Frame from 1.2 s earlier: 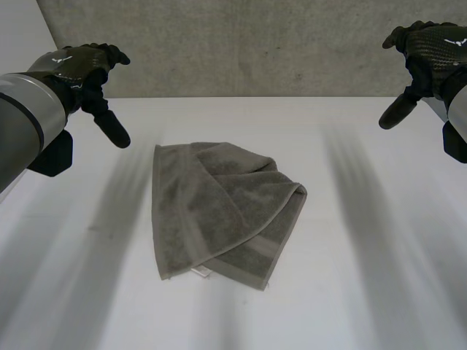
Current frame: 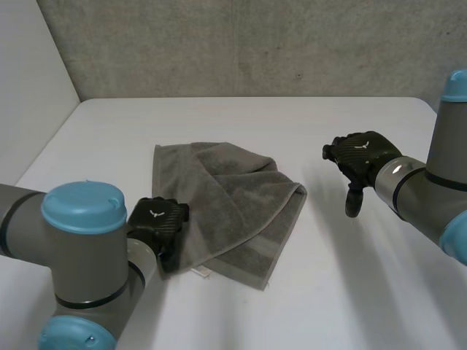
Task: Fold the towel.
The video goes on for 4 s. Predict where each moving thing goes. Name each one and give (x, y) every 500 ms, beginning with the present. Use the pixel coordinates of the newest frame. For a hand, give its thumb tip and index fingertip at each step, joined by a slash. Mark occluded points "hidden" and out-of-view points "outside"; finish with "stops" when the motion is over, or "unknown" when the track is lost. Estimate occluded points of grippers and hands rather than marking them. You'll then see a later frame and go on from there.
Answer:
gray towel: (220, 209) (223, 208) (219, 198) (210, 184) (216, 182) (223, 181) (224, 194) (223, 204) (223, 205)
left robot hand: (167, 267)/(185, 220) (169, 237)/(179, 218) (152, 160)/(159, 147) (123, 111)/(130, 100) (104, 114)/(111, 103) (84, 117)/(91, 106) (84, 148)/(91, 137) (86, 172)/(93, 161) (87, 177)/(94, 165)
right robot hand: (352, 214)/(325, 156) (341, 229)/(316, 171) (310, 258)/(288, 202) (283, 261)/(264, 217) (308, 209)/(295, 183) (333, 158)/(327, 148) (349, 176)/(336, 142) (358, 181)/(343, 130) (335, 170)/(321, 139)

